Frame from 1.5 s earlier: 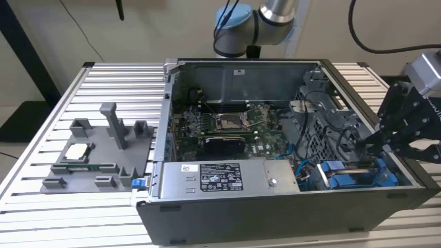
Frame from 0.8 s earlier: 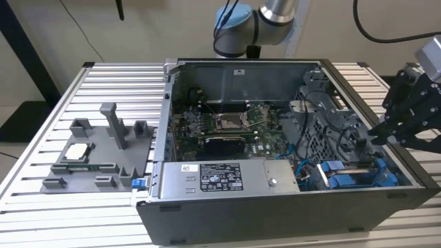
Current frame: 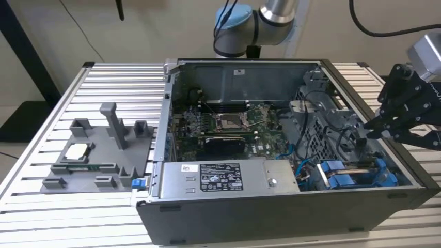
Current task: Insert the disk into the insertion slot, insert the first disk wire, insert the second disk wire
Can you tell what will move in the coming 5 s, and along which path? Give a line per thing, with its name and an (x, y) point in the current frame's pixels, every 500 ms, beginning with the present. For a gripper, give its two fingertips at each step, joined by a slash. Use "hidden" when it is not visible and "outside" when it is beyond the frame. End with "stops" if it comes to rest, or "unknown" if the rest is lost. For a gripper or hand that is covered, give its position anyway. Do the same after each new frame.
gripper: (370, 127)/(373, 135) (371, 126)/(374, 134) (372, 131)/(375, 139) (367, 136)/(371, 144) (357, 135)/(360, 143) (357, 136)/(361, 144) (356, 138)/(359, 146) (354, 136)/(358, 144) (354, 137)/(357, 143) (358, 141)/(359, 144) (359, 145)/(360, 148)

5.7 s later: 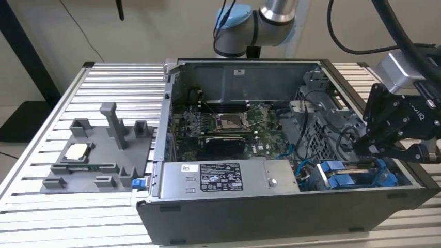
gripper: (360, 148)/(361, 151) (359, 150)/(360, 153) (356, 153)/(358, 156) (354, 156)/(355, 159) stops

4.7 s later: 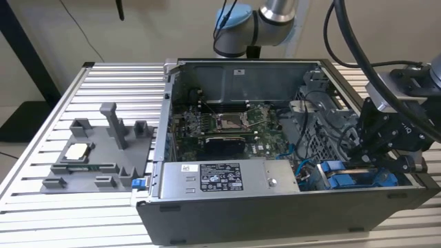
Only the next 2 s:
gripper: (355, 157)/(356, 160) (353, 159)/(355, 162) (353, 155)/(356, 163) (359, 147)/(362, 155) (365, 138)/(369, 146)

